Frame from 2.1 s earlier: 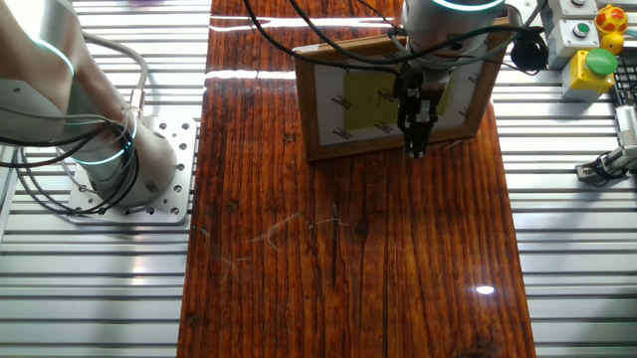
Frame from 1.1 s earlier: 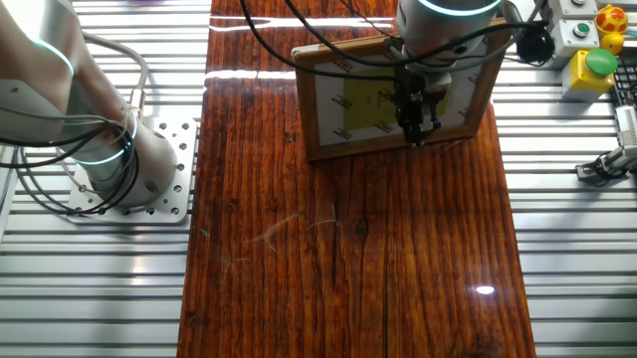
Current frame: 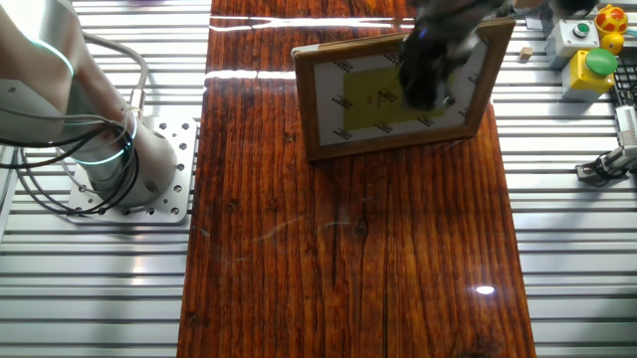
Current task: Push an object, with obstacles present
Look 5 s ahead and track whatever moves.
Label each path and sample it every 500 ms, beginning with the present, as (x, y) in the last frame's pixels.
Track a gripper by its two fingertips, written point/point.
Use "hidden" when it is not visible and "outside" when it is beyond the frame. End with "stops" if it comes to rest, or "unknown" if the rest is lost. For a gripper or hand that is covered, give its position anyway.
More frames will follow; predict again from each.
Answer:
gripper: (414, 100)/(414, 100) (447, 45)/(447, 45) (459, 15)/(459, 15) (457, 13)/(457, 13) (456, 13)/(456, 13) (457, 13)/(457, 13) (456, 13)/(456, 13) (456, 13)/(456, 13) (458, 13)/(458, 13) (470, 11)/(470, 11) (461, 27)/(461, 27)

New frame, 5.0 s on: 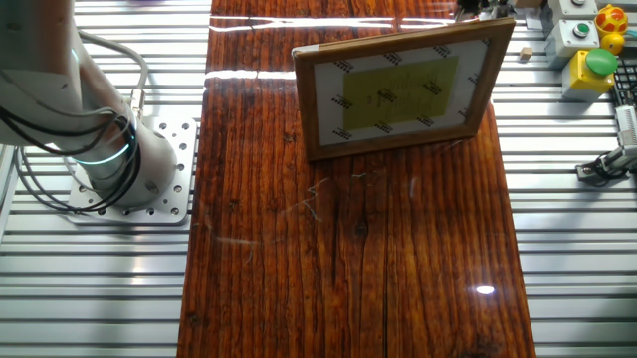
gripper: (460, 25)/(460, 25) (465, 39)/(465, 39) (461, 40)/(461, 40) (457, 46)/(457, 46) (453, 58)/(453, 58) (450, 67)/(450, 67) (450, 73)/(450, 73) (448, 78)/(448, 78) (446, 76)/(446, 76) (443, 71)/(443, 71) (442, 66)/(442, 66)

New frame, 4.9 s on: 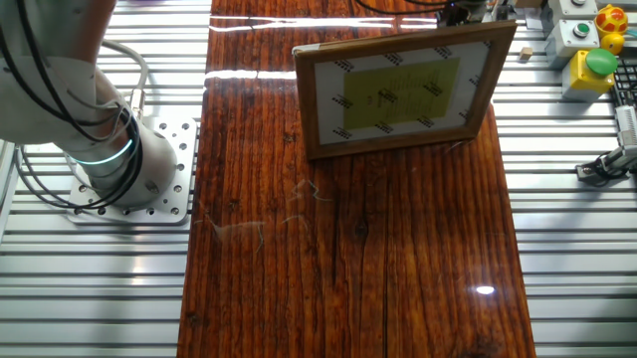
gripper: (442, 67)/(442, 67) (442, 66)/(442, 66) (442, 66)/(442, 66) (442, 66)/(442, 66) (442, 66)/(442, 66) (443, 57)/(443, 57) (440, 34)/(440, 34) (440, 32)/(440, 32) (438, 37)/(438, 37) (431, 30)/(431, 30) (427, 21)/(427, 21)

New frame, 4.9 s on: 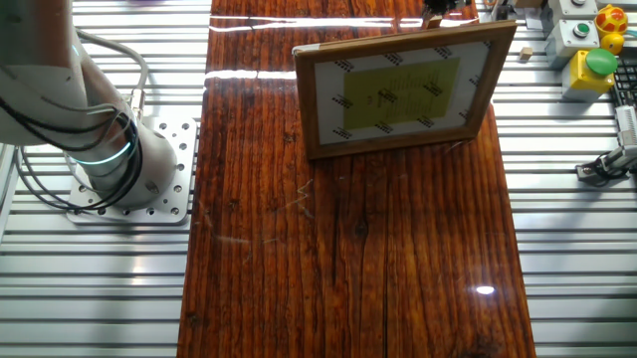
gripper: (427, 21)/(427, 21) (438, 3)/(438, 3) outside (435, 2)/(435, 2) outside outside (437, 1)/(437, 1) (445, 19)/(445, 19) (465, 62)/(465, 62) (474, 113)/(474, 113) (477, 134)/(477, 134)

